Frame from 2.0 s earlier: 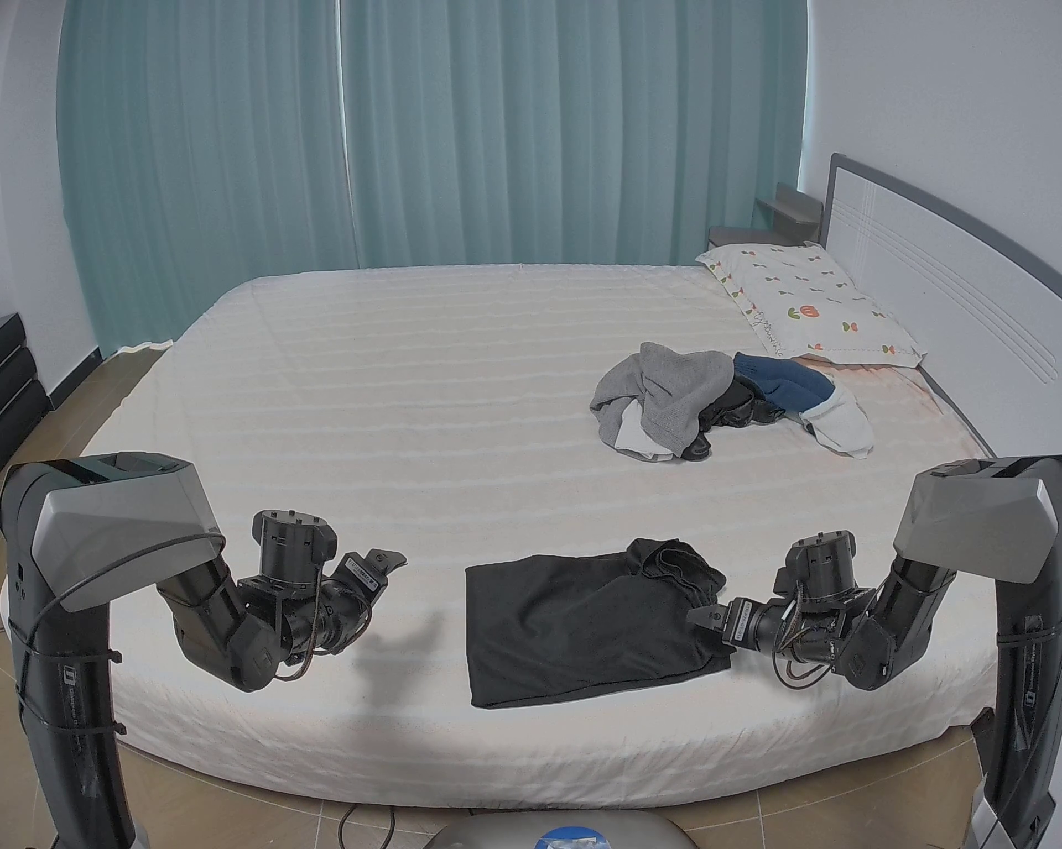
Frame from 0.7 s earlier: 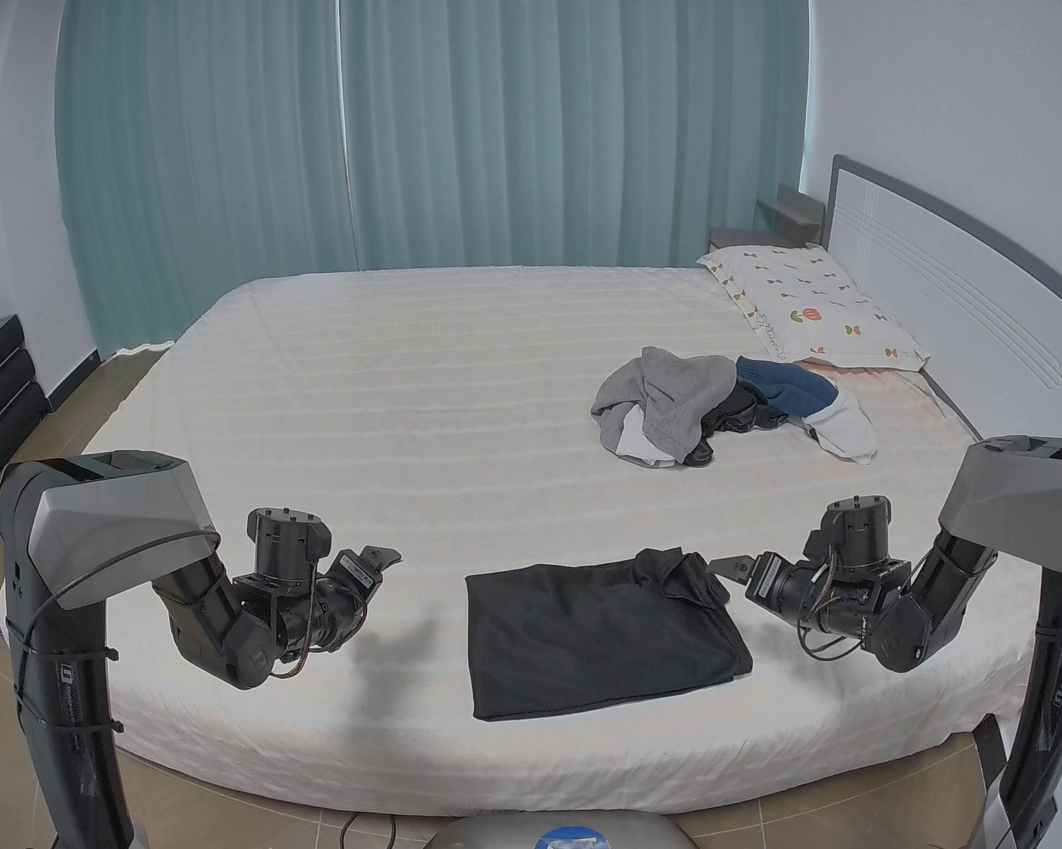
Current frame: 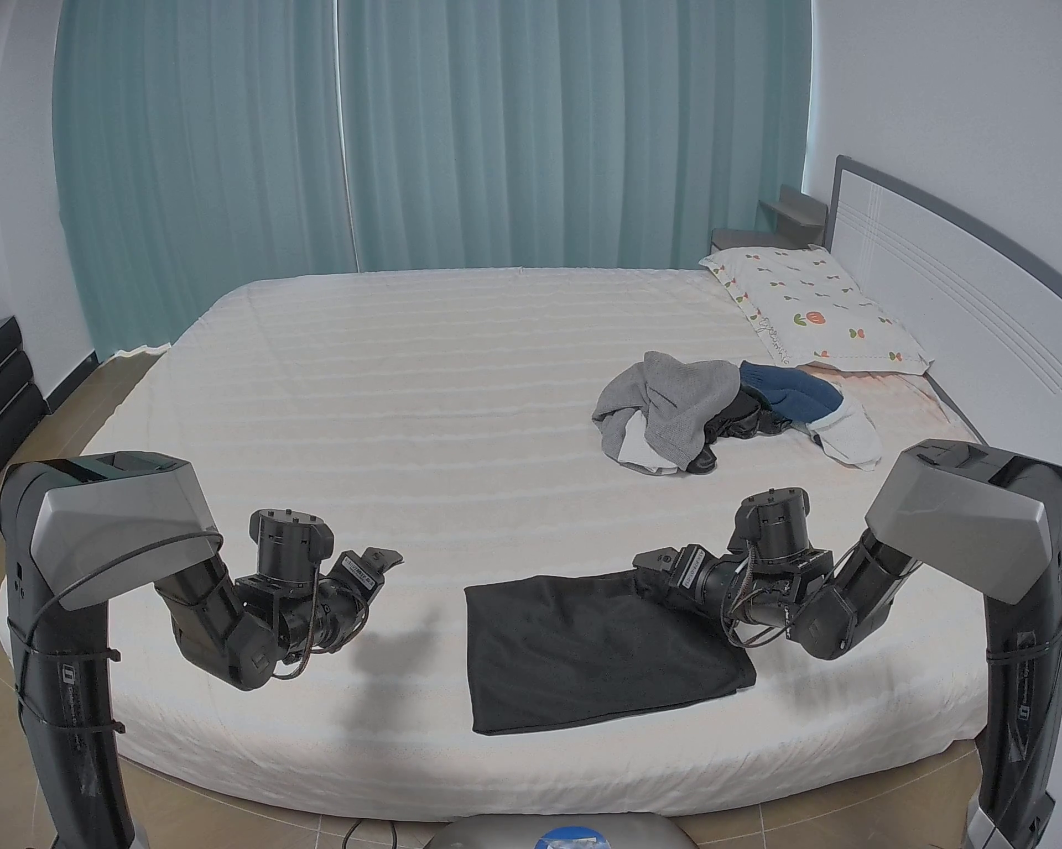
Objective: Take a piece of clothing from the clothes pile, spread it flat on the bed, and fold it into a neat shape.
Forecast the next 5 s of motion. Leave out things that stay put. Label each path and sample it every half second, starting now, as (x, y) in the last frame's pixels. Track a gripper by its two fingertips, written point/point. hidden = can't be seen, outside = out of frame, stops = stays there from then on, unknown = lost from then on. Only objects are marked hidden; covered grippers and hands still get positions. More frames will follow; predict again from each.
robot's right gripper: (639, 552)/(690, 588) (664, 547)/(673, 554) (712, 537)/(714, 539) (697, 525)/(729, 558) (681, 534)/(717, 566) (713, 546)/(715, 548) (703, 512)/(742, 551) (721, 573)/(762, 610) (719, 615)/(763, 645) (740, 648)/(743, 649) (751, 655)/(754, 656)

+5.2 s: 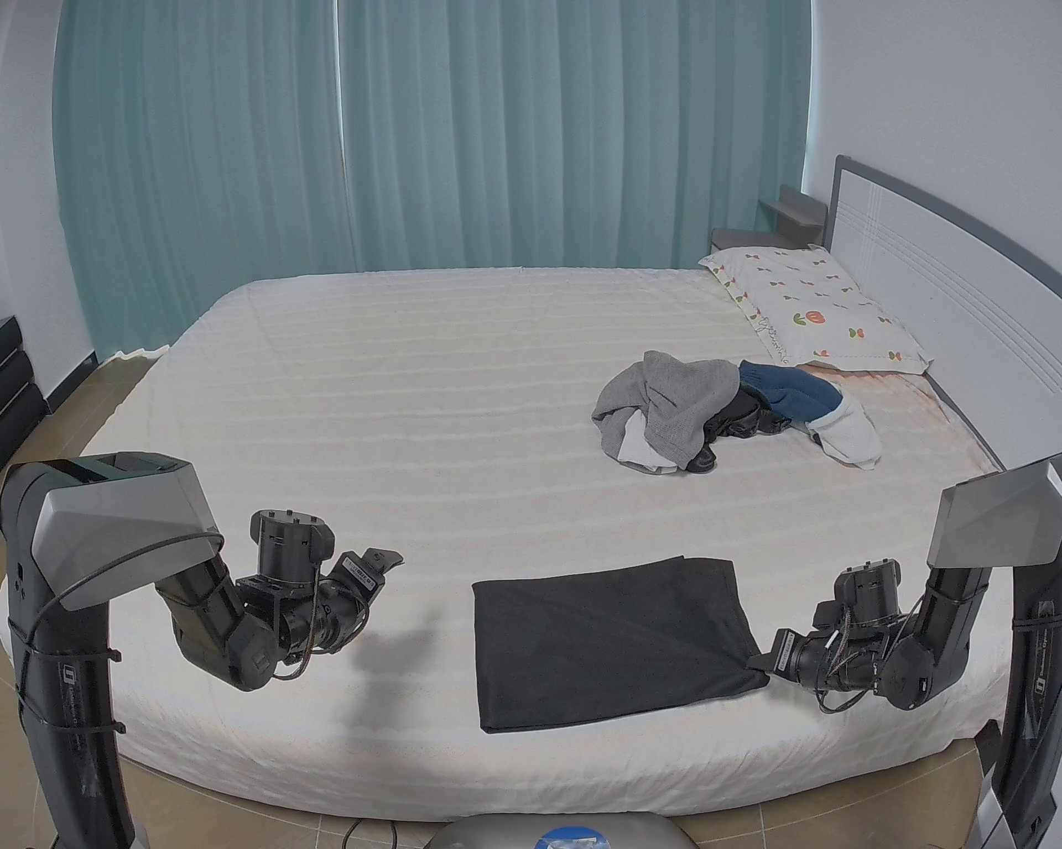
black folded garment: (616, 645) (616, 645) (616, 645) (616, 645) (616, 645) (616, 645) (615, 640) (613, 623) (611, 600) (566, 597) (536, 604)
robot's left gripper: (360, 617)/(399, 560) (360, 617)/(399, 560) (360, 618)/(399, 562) (360, 617)/(399, 561) (360, 618)/(399, 562) (360, 619)/(399, 563) (360, 618)/(399, 562) (361, 615)/(400, 559) (368, 609)/(406, 551) (380, 610)/(421, 554) (371, 612)/(427, 579)
robot's right gripper: (752, 655)/(755, 656) (727, 602)/(772, 629) (704, 526)/(743, 560) (704, 542)/(724, 559) (717, 547)/(720, 549) (718, 548)/(720, 550) (705, 531)/(743, 565) (730, 515)/(765, 554) (735, 497)/(763, 543) (731, 500)/(759, 547) (728, 502)/(757, 548)

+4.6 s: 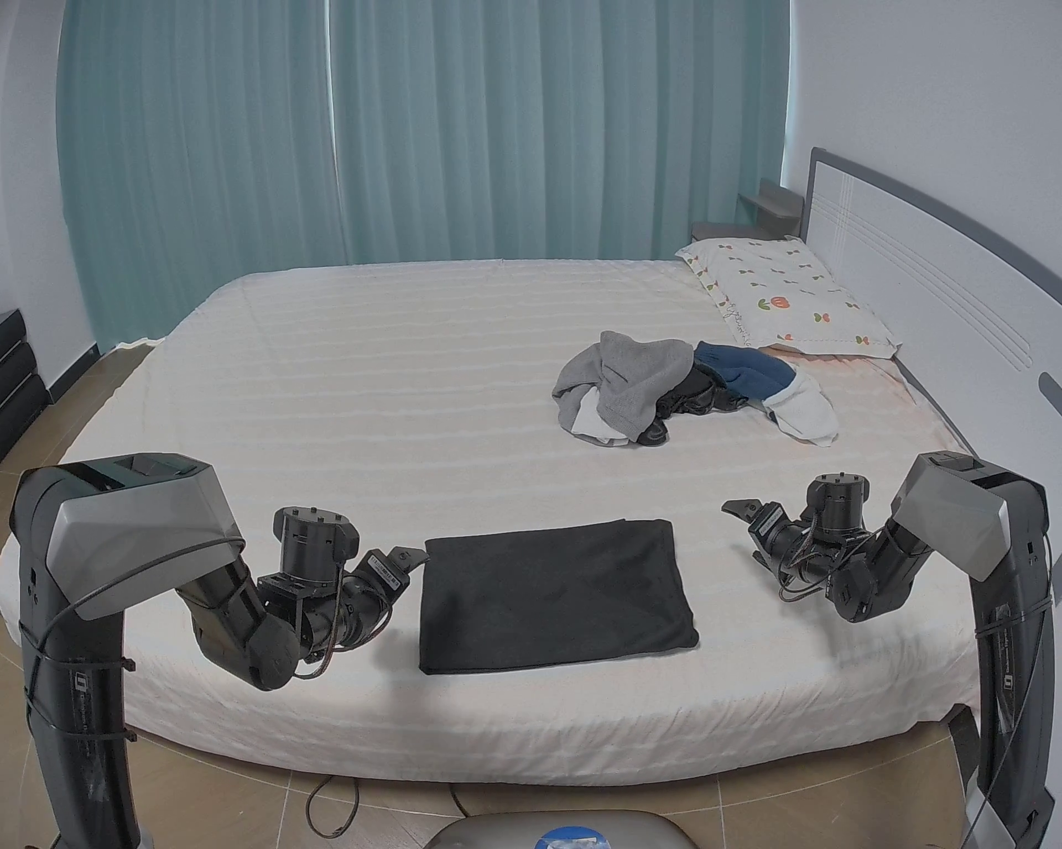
black folded garment: (554, 597) (531, 605) (531, 605) (531, 605) (531, 605) (531, 605) (536, 607) (532, 611) (528, 616) (524, 621) (523, 626)
robot's left gripper: (380, 611)/(424, 558) (373, 607)/(431, 579) (385, 620)/(442, 599) (390, 616)/(439, 596) (411, 606)/(415, 605) (411, 605)/(414, 603) (406, 600)/(409, 599) (398, 605)/(402, 603) (395, 612)/(399, 610) (391, 615)/(394, 613) (387, 627)/(391, 626)

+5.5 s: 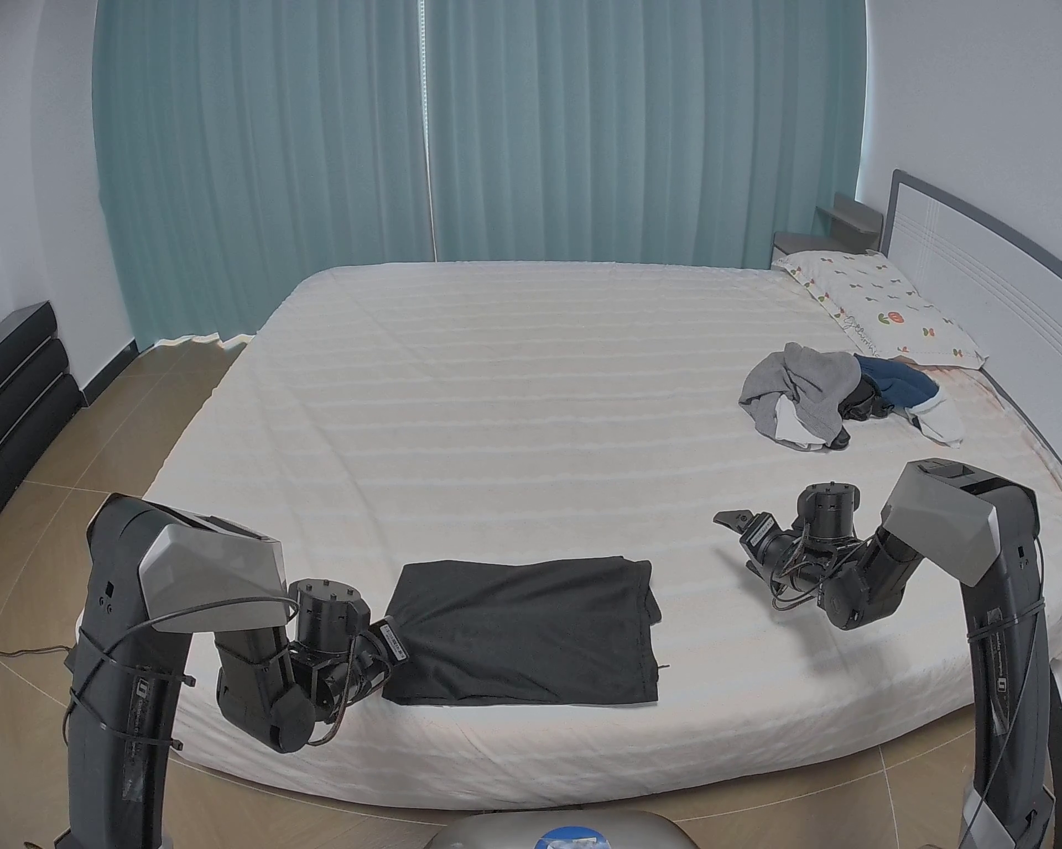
robot's left gripper: (384, 633)/(392, 630) (346, 640)/(405, 612) (312, 598)/(368, 563) (277, 542)/(338, 506) (214, 493)/(290, 465) (69, 522)/(143, 514) outside outside/(57, 692) (39, 690)/(118, 741) (48, 703)/(122, 744) (54, 708)/(130, 751)
robot's right gripper: (722, 511)/(751, 556) (724, 513)/(755, 556) (720, 508)/(767, 540) (764, 464)/(817, 498) (879, 434)/(938, 457) (1006, 531)/(1057, 517) outside (1061, 665)/outside (994, 717)/(1052, 682) stops

